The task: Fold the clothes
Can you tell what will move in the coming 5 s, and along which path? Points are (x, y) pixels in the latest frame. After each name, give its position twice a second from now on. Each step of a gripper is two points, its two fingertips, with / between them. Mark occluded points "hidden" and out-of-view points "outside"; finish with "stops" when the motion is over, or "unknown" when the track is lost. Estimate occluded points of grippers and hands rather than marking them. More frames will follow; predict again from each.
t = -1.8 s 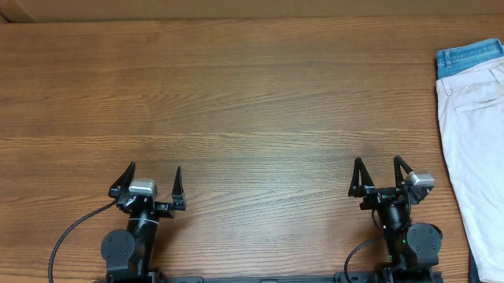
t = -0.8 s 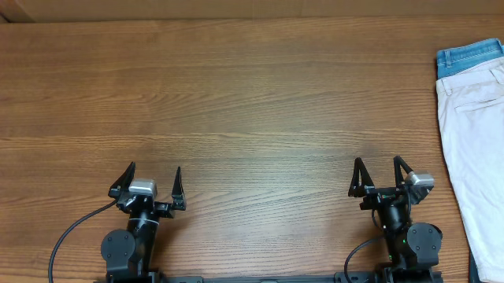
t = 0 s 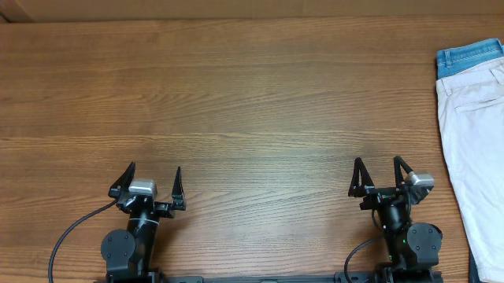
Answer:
robot's right gripper: (357, 160)/(395, 158) (340, 169)/(366, 157) (353, 164)/(381, 145) (383, 52)/(428, 61) (406, 70)/(446, 74) (420, 82)/(453, 81) (433, 95)/(454, 92) (447, 94)/(448, 94) (466, 75)/(467, 75) (460, 73)/(461, 73) (458, 82)/(462, 83)

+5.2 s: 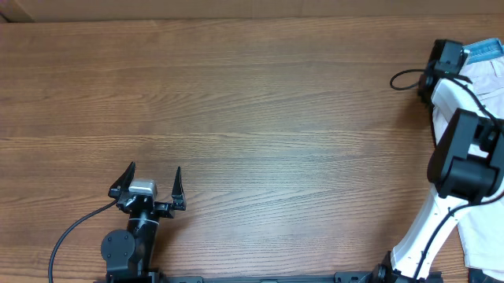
beige shorts: (478, 157) (478, 157) (478, 157) (478, 157) (478, 157) (478, 157) (482, 159) (446, 126) (331, 112) (250, 130) (250, 131)
robot's right gripper: (444, 91)/(454, 93) (438, 84)/(456, 88) (438, 83)/(454, 89) (444, 87)/(459, 92) (453, 89)/(455, 90) (454, 87)/(456, 88) (476, 66)/(478, 67) (376, 46)/(378, 46) (239, 71)/(240, 71) (154, 111)/(184, 106) (245, 69)/(282, 78)

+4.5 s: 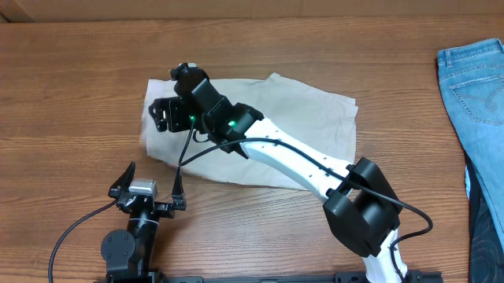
robot's left gripper: (135, 164)/(178, 167) (135, 164)/(178, 167) (135, 164)/(178, 167) (135, 164)/(178, 167) (135, 164)/(178, 167) (135, 164)/(178, 167) (135, 164)/(178, 167) (135, 164)/(178, 167) (135, 164)/(178, 167) (135, 161)/(178, 166) (131, 153)/(175, 159)
robot's right gripper: (154, 111)/(184, 106) (245, 69)/(282, 78) (334, 105)/(361, 119) (345, 108)/(364, 120) (343, 106)/(358, 116) (346, 110)/(352, 114) (353, 98)/(353, 99) (357, 92)/(375, 104) (345, 97)/(369, 118) (322, 151)/(338, 162) (328, 150)/(351, 166)

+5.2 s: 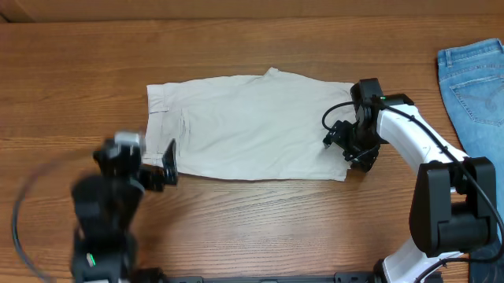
beige shorts: (252, 127) (252, 127) (252, 127) (252, 127) (254, 127) (258, 127) (243, 127) (221, 124) (216, 123) stops
robot's left gripper: (128, 134)/(172, 139) (124, 101)/(162, 108) (127, 126)/(151, 125) (143, 133)/(162, 133) (159, 128)/(176, 131) (169, 136)/(169, 136) (157, 134)/(157, 134) (124, 110)/(124, 109) (122, 101)/(122, 101) (108, 116)/(126, 115) (99, 115)/(130, 114)

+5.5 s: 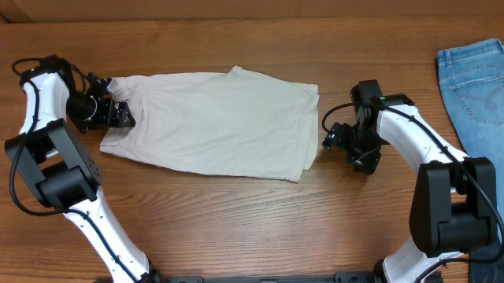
beige shorts: (215, 123) (220, 123) (224, 123) (202, 123) (186, 120) (205, 109) (224, 110) (238, 120) (245, 124) stops
robot's left gripper: (110, 126)/(136, 124) (128, 127)/(137, 124) (143, 125)/(143, 125) (107, 125)/(108, 125) (92, 105)/(93, 105) (145, 60)/(146, 60) (205, 72)/(206, 72) (228, 104)/(229, 104) (241, 105)/(259, 115) (227, 91)/(260, 106) (201, 108)/(206, 109)
robot's right gripper: (326, 151)/(355, 169) (326, 150)/(355, 168) (326, 151)/(355, 168) (326, 151)/(355, 168) (324, 145)/(351, 162) (321, 137)/(346, 154) (314, 137)/(338, 154) (313, 136)/(335, 154) (311, 136)/(334, 155) (316, 123)/(340, 142) (293, 110)/(306, 118)

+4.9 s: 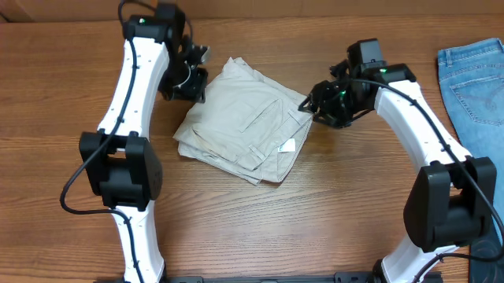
beige shorts: (245, 123) (245, 123) (246, 124) (247, 126) (247, 126) (246, 125) (240, 122) (240, 122) (240, 122) (231, 115) (217, 105)
robot's left gripper: (197, 101)/(204, 102) (213, 115)/(213, 115) (216, 121)/(216, 121) (200, 127)/(200, 127) (233, 75)/(233, 75) (249, 99)/(249, 99) (217, 74)/(218, 74) (204, 71)/(204, 71) (221, 109)/(221, 110) (216, 111)/(216, 111) (149, 93)/(149, 93)
robot's right gripper: (298, 110)/(312, 118) (272, 127)/(281, 132) (263, 142)/(268, 146) (275, 143)/(281, 148) (275, 129)/(285, 137) (273, 142)/(284, 148) (276, 144)/(286, 150) (286, 143)/(295, 148) (326, 132)/(337, 142) (331, 133)/(342, 143) (331, 136)/(343, 146)

